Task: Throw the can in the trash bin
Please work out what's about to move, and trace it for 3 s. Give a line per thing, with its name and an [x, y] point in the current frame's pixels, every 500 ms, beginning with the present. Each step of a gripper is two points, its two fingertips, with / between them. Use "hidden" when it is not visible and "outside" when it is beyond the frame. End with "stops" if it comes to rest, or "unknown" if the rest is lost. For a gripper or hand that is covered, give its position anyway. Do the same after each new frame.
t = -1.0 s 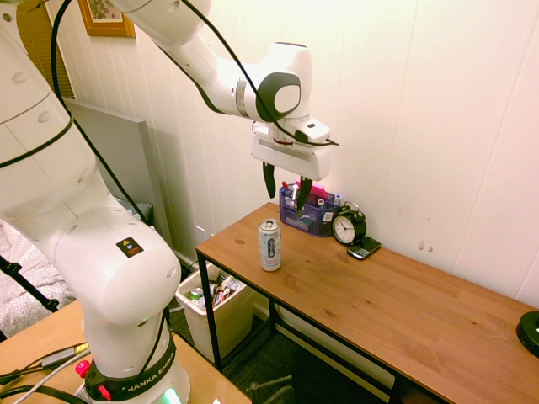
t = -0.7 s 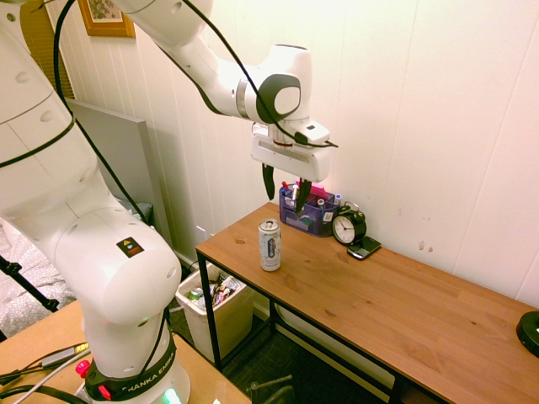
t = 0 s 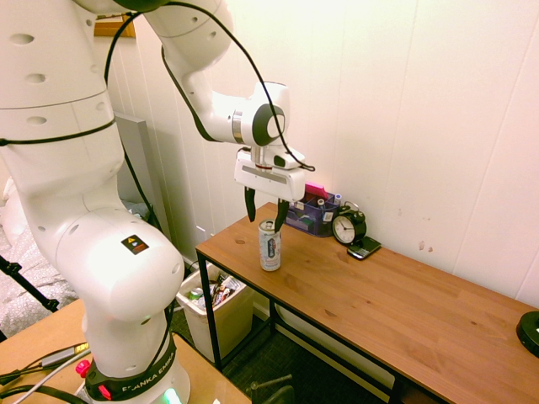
silver drink can: [269, 245] [269, 245] [269, 245] [247, 217] [213, 182] [194, 186] [181, 189]
gripper: [278, 231]/[255, 221] [280, 240]/[258, 231] [278, 238]/[262, 231] [266, 214]/[253, 209] [197, 154]/[185, 153] [175, 185]/[166, 184] [189, 179]/[179, 177]

